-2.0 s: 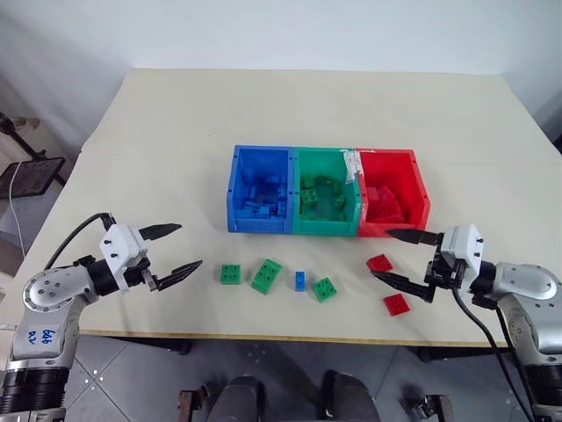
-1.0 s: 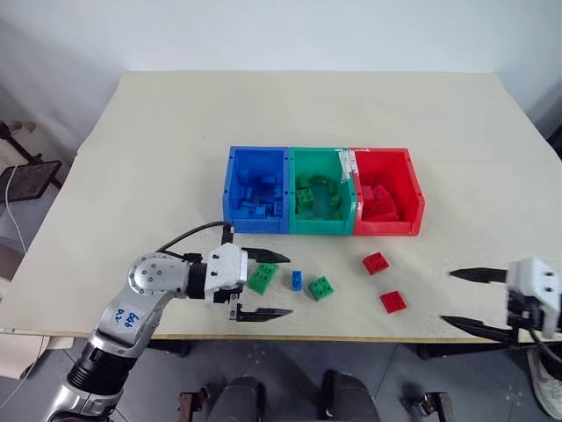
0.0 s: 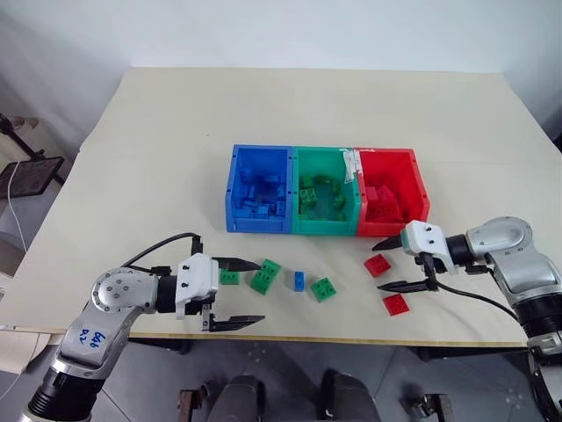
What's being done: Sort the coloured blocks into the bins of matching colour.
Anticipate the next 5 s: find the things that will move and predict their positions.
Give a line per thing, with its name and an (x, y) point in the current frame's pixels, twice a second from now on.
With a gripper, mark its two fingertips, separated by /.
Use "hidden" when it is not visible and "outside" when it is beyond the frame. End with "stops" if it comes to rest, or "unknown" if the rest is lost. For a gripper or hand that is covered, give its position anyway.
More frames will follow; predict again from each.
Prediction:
red square block: (377, 266) (370, 258) (388, 174) (385, 193) (378, 192) (384, 193) (380, 192) (380, 192) (380, 193) (378, 193) hidden
red square block: (395, 304) (393, 302) (393, 302) (396, 304) (392, 301) (395, 303) (393, 240) (402, 170) (390, 184) (382, 185) hidden
green square block: (323, 289) (321, 288) (320, 289) (323, 289) (320, 288) (323, 288) (320, 288) (321, 288) (321, 288) (318, 283) (312, 258)
left gripper: (263, 268)/(265, 317) (266, 254)/(273, 303) (241, 232)/(256, 274) (251, 237)/(263, 282) (294, 260)/(296, 312) (257, 260)/(263, 308) (256, 245)/(265, 291) (244, 231)/(261, 275) (224, 230)/(241, 270) (221, 232)/(234, 273) (221, 233)/(233, 276)
right gripper: (371, 250)/(377, 288) (371, 250)/(370, 269) (400, 170)/(387, 193) (418, 196)/(403, 234) (471, 270)/(465, 316) (389, 282)/(400, 326) (398, 230)/(396, 258) (410, 165)/(396, 184) (412, 182)/(395, 212) (427, 231)/(418, 271) (385, 222)/(376, 255)

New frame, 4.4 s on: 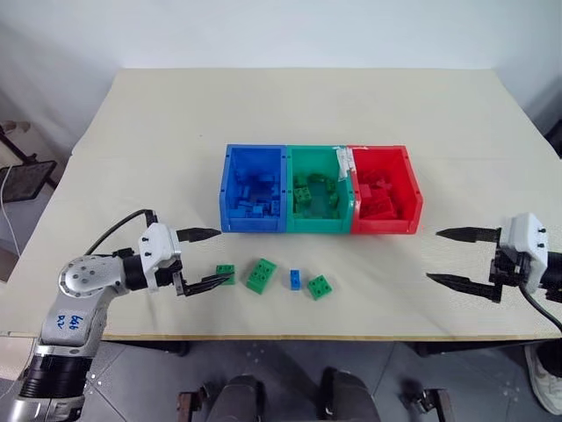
red square block: (378, 193) hidden hidden hidden hidden (373, 193) (378, 194) (388, 196) stops
red square block: (382, 185) hidden hidden hidden hidden (377, 184) (381, 184) (391, 187) stops
green square block: (319, 288) (313, 263) (307, 239) (320, 182) (321, 207) (317, 207) (321, 207) (331, 207) stops
small blue block: (295, 280) (293, 280) (292, 280) (292, 280) (294, 281) (291, 280) (294, 280) (301, 280) (303, 280) (286, 218) (271, 173)
left gripper: (221, 232)/(234, 273) (221, 233)/(233, 276) (220, 234)/(231, 279) (212, 229)/(227, 272) (199, 218)/(222, 255) (176, 244)/(190, 283) (285, 258)/(288, 300) (298, 262)/(300, 303) (302, 267)/(305, 295) (282, 208)/(293, 229) (256, 165)/(272, 185)
right gripper: (436, 233)/(426, 274) (394, 224)/(384, 259) (351, 215)/(342, 243) (325, 171)/(311, 193) (328, 166)/(312, 204) (386, 251)/(385, 297) (399, 257)/(393, 307) (402, 263)/(394, 312) (401, 260)/(393, 309) (416, 233)/(395, 278) (421, 218)/(394, 261)

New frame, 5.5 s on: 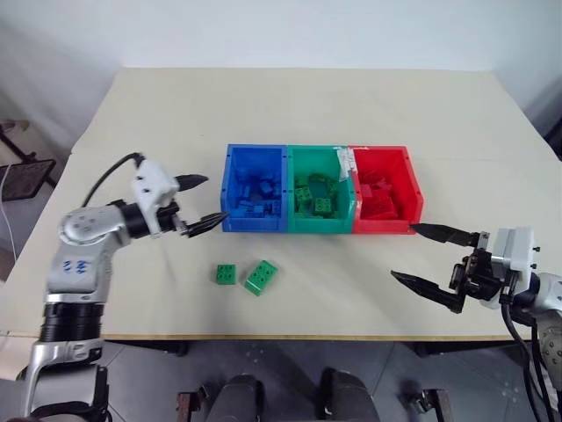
green square block: (322, 207) (325, 207) (324, 207) (326, 207) (333, 207) (328, 207) (311, 207) (314, 207) (311, 207) (316, 207) (316, 207)
long green block: (261, 278) (262, 277) (262, 277) (267, 271) (326, 214) (331, 198) (328, 201) (331, 201) (328, 201) (332, 201) (333, 202)
green square block: (226, 274) (228, 274) hidden hidden (234, 272) (231, 273) (227, 274) (229, 274) (233, 270) (268, 248) (326, 185)
left gripper: (209, 178)/(229, 214) (224, 240)/(232, 282) (260, 254)/(272, 294) (263, 259)/(271, 283) (308, 204)/(321, 230) (320, 175)/(335, 201) (242, 203)/(256, 246) (174, 247)/(188, 285) (228, 249)/(233, 286) (262, 238)/(269, 260) (316, 179)/(329, 198)
right gripper: (409, 226)/(390, 272) (386, 238)/(377, 285) (378, 244)/(371, 292) (378, 250)/(370, 297) (429, 229)/(400, 269) (450, 219)/(414, 253) (400, 214)/(379, 259) (364, 229)/(360, 278) (371, 249)/(368, 296) (393, 240)/(379, 284) (432, 228)/(399, 263)

